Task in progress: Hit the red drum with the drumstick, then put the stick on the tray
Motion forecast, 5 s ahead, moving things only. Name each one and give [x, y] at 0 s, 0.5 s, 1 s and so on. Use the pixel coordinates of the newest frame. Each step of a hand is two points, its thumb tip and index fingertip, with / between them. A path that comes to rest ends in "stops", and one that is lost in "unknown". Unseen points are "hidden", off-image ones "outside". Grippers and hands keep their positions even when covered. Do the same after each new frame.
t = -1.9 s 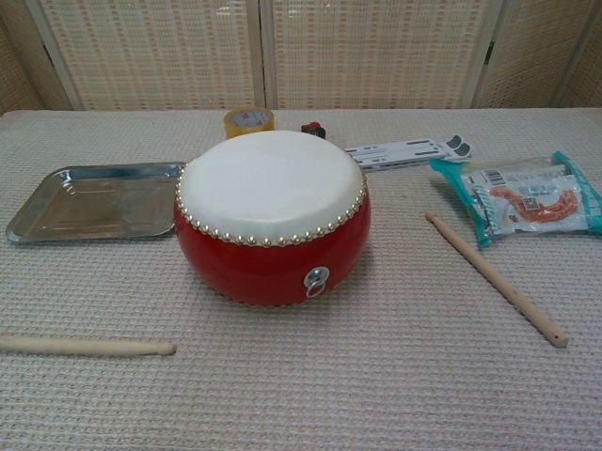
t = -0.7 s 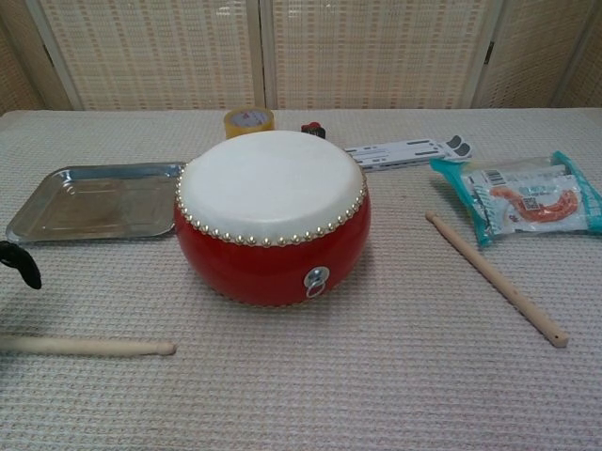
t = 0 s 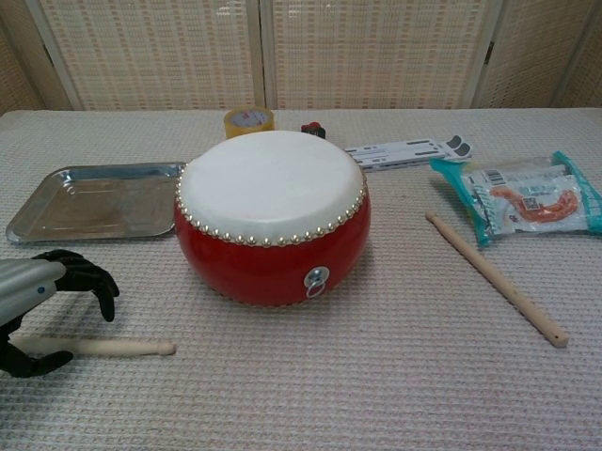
wooden drumstick: [68, 346] [69, 346] [69, 345] [72, 336] [64, 311] [56, 250] [43, 268] [39, 262] [57, 250] [73, 244] [78, 248]
five-fingered robot hand: [71, 355]/[109, 319] [85, 356]/[119, 332] [96, 357]/[124, 340] [101, 357]/[119, 345] [92, 322]/[102, 301] [60, 256]/[49, 208] [77, 228]/[43, 206] [80, 210]/[40, 197] [106, 222]/[90, 204] [127, 240]/[114, 222] [132, 246]/[122, 226]

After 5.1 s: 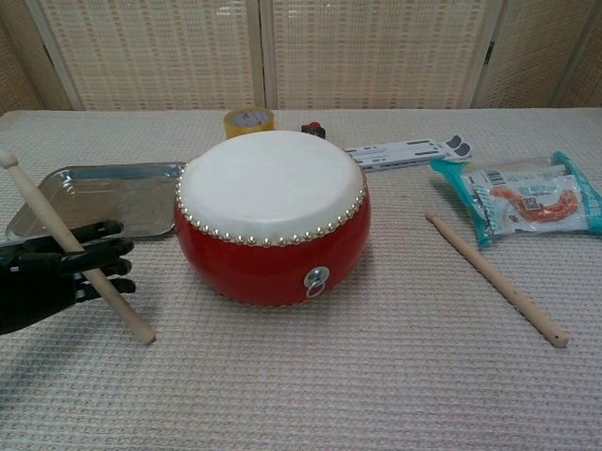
wooden drumstick: [79, 249] [85, 255] [88, 262] [86, 272] [81, 279] [71, 288] [75, 280] [63, 199] [103, 116] [170, 137] [176, 119]
five-fingered robot hand: [133, 246]/[122, 226] [117, 259]/[136, 224] [130, 278]/[122, 250] [136, 307]/[106, 286] [137, 338]/[88, 318] [130, 370]/[69, 346] [75, 348]/[50, 324] [69, 272]/[34, 246] [91, 158]/[52, 148] [141, 156]/[118, 143] [150, 153]/[119, 132]

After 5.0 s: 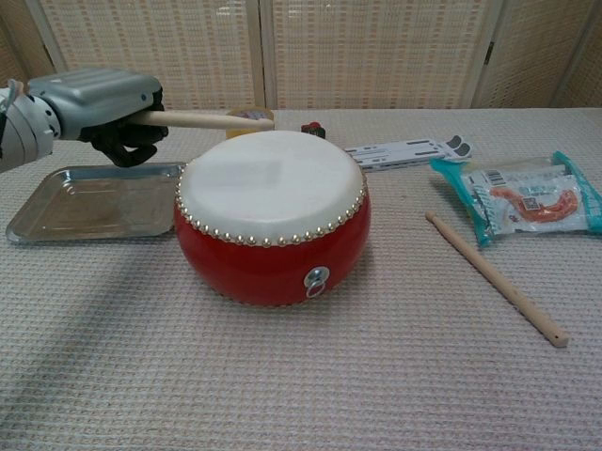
wooden drumstick: [176, 119] [172, 118] [177, 123] [178, 140] [171, 112] [170, 149] [169, 116] [172, 131] [169, 109] [162, 103] [163, 136]
five-fingered robot hand: [150, 153]/[119, 132] [147, 153]/[119, 131] [151, 156]/[125, 135] [151, 165]/[127, 149] [146, 149]/[117, 127] [144, 169]/[119, 156] [149, 160]/[118, 137] [147, 161]/[119, 142] [150, 155]/[119, 131] [144, 151]/[113, 128] [136, 159]/[111, 145]

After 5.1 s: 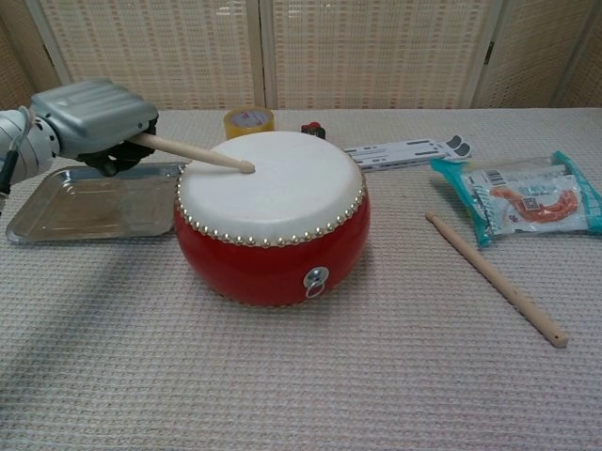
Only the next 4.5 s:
wooden drumstick: [164, 145] [161, 122] [162, 148] [122, 107] [126, 142] [130, 169] [133, 173] [136, 182] [139, 188] [139, 190]
five-fingered robot hand: [134, 161]/[111, 149] [142, 163]/[111, 141] [140, 172]/[114, 157] [102, 138]/[79, 119] [99, 165]/[80, 152] [101, 177]/[125, 151] [101, 176]/[140, 128] [91, 169]/[130, 112] [70, 143]/[101, 84] outside

